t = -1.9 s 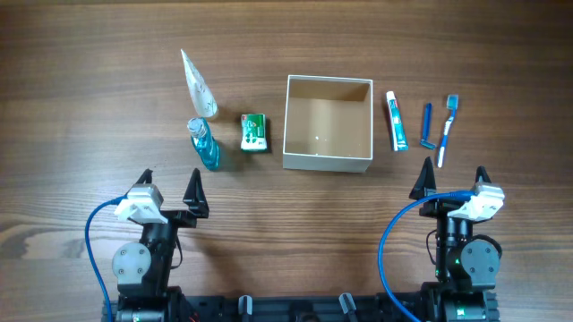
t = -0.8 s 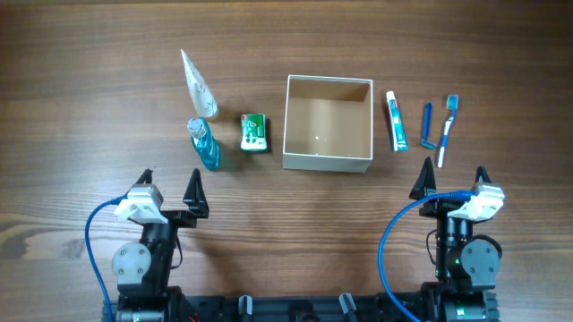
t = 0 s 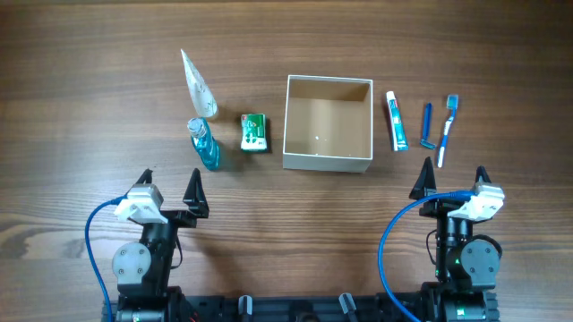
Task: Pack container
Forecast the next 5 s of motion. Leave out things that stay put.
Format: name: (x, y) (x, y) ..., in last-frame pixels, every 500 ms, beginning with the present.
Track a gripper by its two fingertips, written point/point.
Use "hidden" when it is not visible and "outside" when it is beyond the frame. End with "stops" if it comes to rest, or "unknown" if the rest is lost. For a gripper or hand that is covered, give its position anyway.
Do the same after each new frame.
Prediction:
robot's left gripper: (150, 171)/(195, 170) (160, 165)/(205, 171) (172, 158)/(217, 172) (132, 78)/(192, 94) (127, 48)/(183, 49) (143, 53)/(190, 37) (161, 68)/(203, 48) (158, 75)/(200, 58) (167, 83)/(209, 67) (173, 87)/(214, 70) (170, 93)/(210, 78)

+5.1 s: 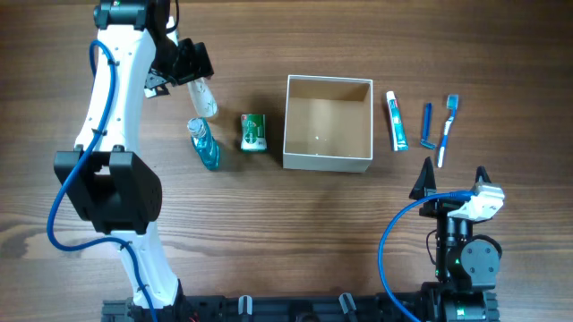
white cosmetic tube: (200, 87) (196, 89) (194, 81) (225, 71) (265, 61) (296, 62) (315, 82) (304, 89) (304, 90) (304, 94) (304, 96)
robot's left gripper: (170, 91)/(208, 78) (185, 84)/(192, 82) (188, 76)/(189, 75) (161, 18)/(163, 18) (255, 50)/(256, 50) (308, 55)/(309, 55) (312, 76)/(313, 76) (300, 83)/(301, 83) (300, 86)/(302, 86) (296, 86)/(305, 88) (297, 75)/(314, 78)

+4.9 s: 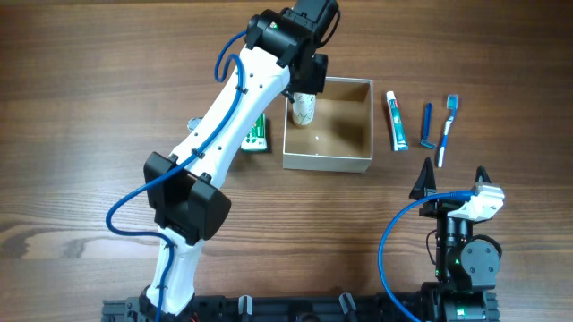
blue mouthwash bottle: (204, 144) (204, 144) (204, 144) (204, 144) (204, 144) (204, 144) (204, 144) (204, 144) (206, 144) (204, 115) (233, 64)
robot's left gripper: (295, 80)/(310, 82) (299, 53)/(320, 56) (193, 44)/(228, 41) (167, 100)/(208, 87) (174, 147)/(211, 136) (172, 125)/(210, 120) (181, 138)/(216, 134) (191, 143)/(218, 139) (199, 142)/(211, 140) (199, 124)/(211, 121) (215, 54)/(230, 53)

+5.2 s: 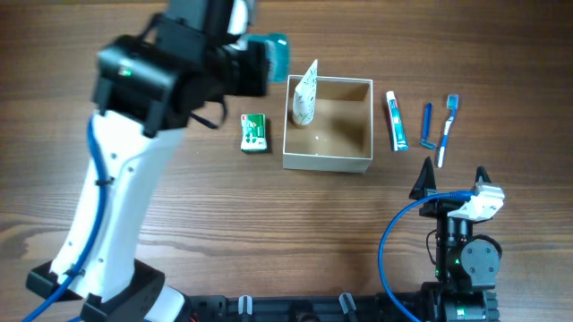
blue mouthwash bottle: (260, 57) (308, 95) (321, 121) (312, 130) (306, 130) (304, 130) hidden hidden (307, 130) (304, 131) (302, 133)
robot's left gripper: (255, 68)/(270, 69) (302, 99)/(318, 102) (314, 124)/(327, 125) (304, 124)/(318, 125) (296, 125)/(310, 124) (294, 125)/(306, 118) (293, 124)/(301, 114) (306, 121)/(314, 109) (309, 129)/(316, 118) (301, 136)/(308, 125) (302, 140)/(309, 129)

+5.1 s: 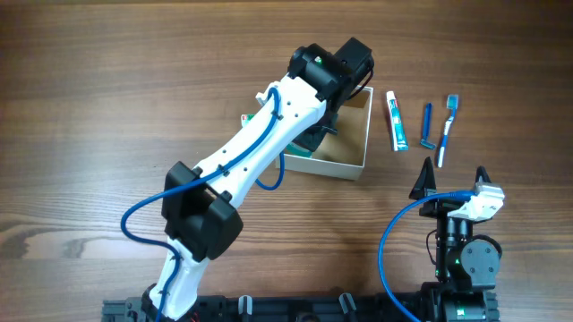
robot's left gripper: (303, 140)/(309, 129) (308, 137)/(314, 126) (307, 139)/(315, 126) (306, 141)/(316, 126) (304, 142)/(318, 125) (299, 128)/(317, 110) (229, 129)/(253, 112) (184, 108)/(212, 97) (218, 116)/(241, 112) (239, 125)/(260, 123) (239, 125)/(263, 123)

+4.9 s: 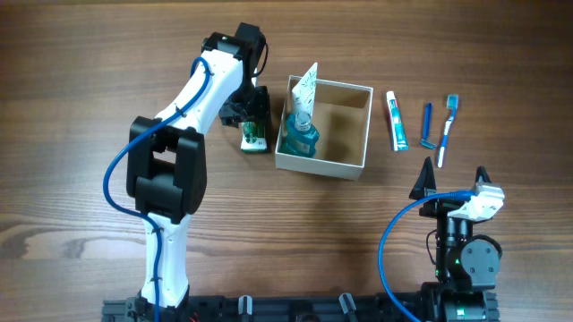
green and white soap packet: (253, 132) (252, 134) (256, 137) (254, 136) (244, 133) (229, 128) (215, 124) (210, 72) (309, 24) (348, 76) (340, 139)
robot's left gripper: (239, 125)/(263, 123) (240, 131)/(264, 130) (249, 132)/(273, 131) (253, 139)/(262, 138) (225, 124)/(227, 123) (209, 119)/(211, 119) (213, 119)/(215, 118) (206, 60)/(208, 59) (304, 27)/(307, 27) (345, 70)/(354, 71) (339, 75)/(359, 76)

